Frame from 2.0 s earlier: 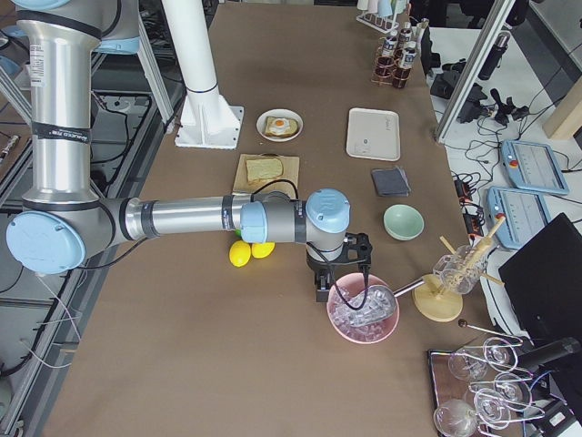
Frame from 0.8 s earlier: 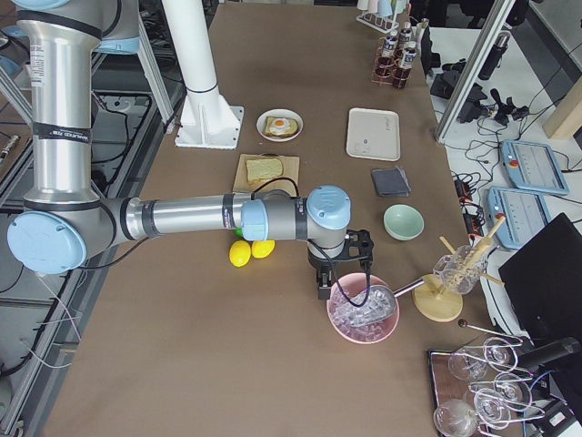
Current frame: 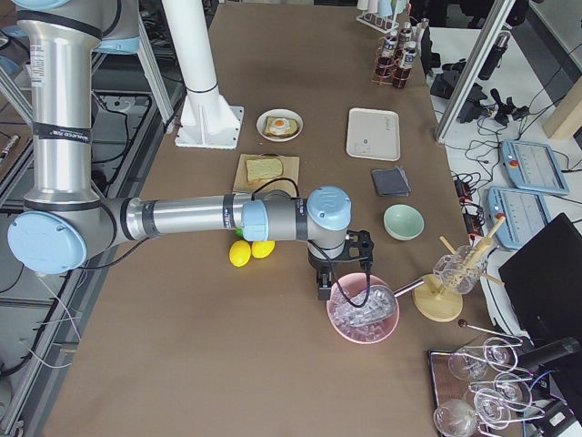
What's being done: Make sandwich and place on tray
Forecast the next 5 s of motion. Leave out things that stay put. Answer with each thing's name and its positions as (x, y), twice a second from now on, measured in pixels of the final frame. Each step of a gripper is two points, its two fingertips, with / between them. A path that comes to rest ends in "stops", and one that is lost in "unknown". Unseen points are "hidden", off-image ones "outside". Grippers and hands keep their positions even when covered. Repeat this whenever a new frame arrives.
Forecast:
robot's left gripper: outside outside outside outside outside outside outside outside outside/(333, 1) (338, 10)/(338, 16) (335, 25)/(335, 29)
robot's right gripper: (322, 263)/(323, 294) (322, 263)/(323, 295) (321, 263)/(323, 294) (323, 261)/(324, 292) (323, 260)/(325, 291) (324, 259)/(326, 291) (324, 258)/(326, 290) (325, 256)/(327, 288) (332, 248)/(335, 279) (335, 230)/(340, 260) (339, 187)/(344, 215)

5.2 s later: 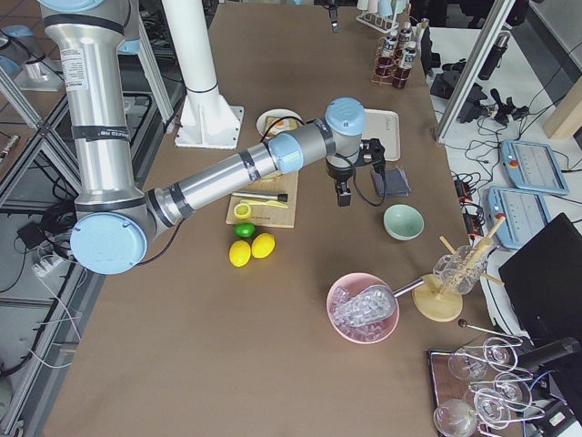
robot's left gripper: (334, 28)/(335, 32) (333, 40)/(334, 44) (333, 42)/(334, 47) (333, 44)/(335, 49) (333, 44)/(335, 49) (334, 46)/(335, 51) stops
robot's right gripper: (336, 177)/(341, 203) (326, 152)/(329, 176) (307, 147)/(309, 170) (285, 151)/(286, 172) (274, 157)/(275, 177) (273, 165)/(274, 182) (272, 170)/(273, 183) (273, 175)/(273, 179) (277, 167)/(277, 169) (285, 148)/(285, 149) (295, 123)/(295, 125)

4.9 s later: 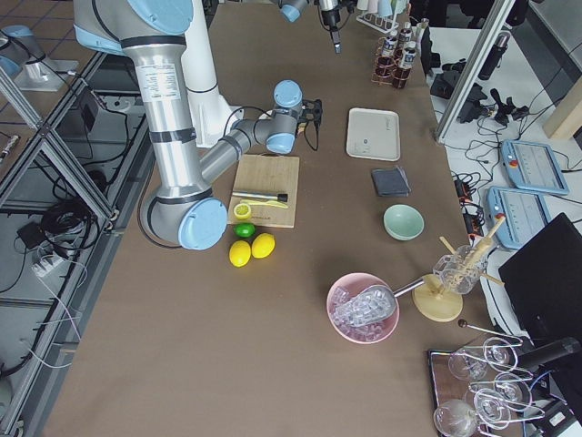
robot's left gripper: (336, 48)/(337, 53) (337, 48)/(339, 54) (337, 49)/(339, 54) (337, 49)/(339, 55) (337, 50)/(339, 56) (338, 51)/(339, 57) (337, 53)/(339, 58) (330, 61)/(332, 65) (306, 79)/(309, 83) (283, 98)/(284, 103) (277, 108)/(278, 111)
robot's right gripper: (295, 128)/(295, 130) (289, 119)/(289, 120) (282, 119)/(282, 121) (282, 125)/(282, 126) (282, 126)/(282, 128) (284, 118)/(283, 131) (292, 110)/(290, 131) (306, 118)/(303, 139) (317, 135)/(313, 158) (318, 144)/(313, 168) (318, 147)/(313, 170)

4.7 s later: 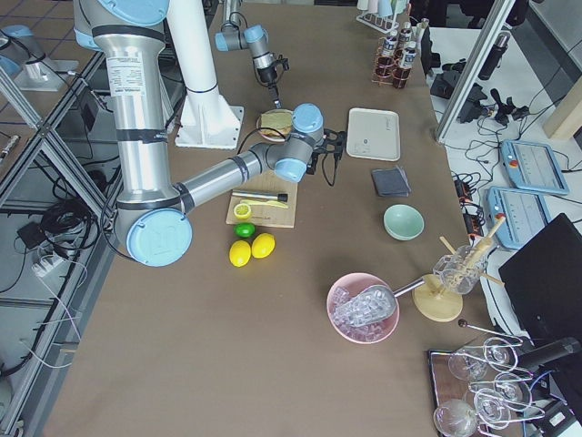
plain bread slice: (279, 122) (280, 121) (281, 120) (283, 119) (309, 110) (347, 112) (365, 117) (375, 121) (375, 125) stops
round white plate: (279, 125) (281, 124) (283, 123) (284, 122) (312, 114) (349, 115) (367, 119) (377, 123) (377, 127) stops
bread slice with fried egg: (281, 127) (282, 125) (283, 124) (284, 123) (312, 115) (350, 116) (368, 120) (378, 125) (377, 129) stops
robot's left gripper: (279, 103)/(279, 107) (277, 110)/(278, 113) (278, 112)/(278, 113) (282, 109)/(282, 109) (302, 102)/(303, 102) (334, 103)/(335, 103) (358, 108)/(358, 108) (362, 112)/(362, 112) (361, 115)/(362, 115) (361, 115)/(362, 116) (357, 112)/(366, 115)

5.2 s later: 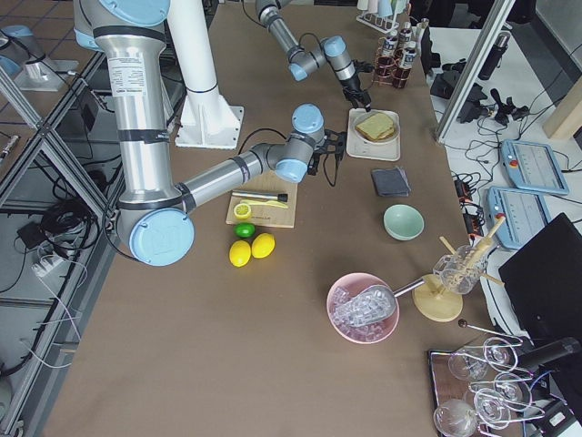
robot's left gripper: (356, 108)/(367, 111) (345, 89)/(355, 92) (332, 61)/(338, 65) (335, 28)/(337, 37) outside outside outside stops
robot's right gripper: (320, 147)/(315, 170) (323, 148)/(318, 172) (331, 164)/(326, 188) (333, 209)/(333, 233) (327, 265)/(332, 294) (315, 283)/(319, 316) (324, 278)/(328, 312) (331, 272)/(335, 306) (335, 269)/(339, 301) stops

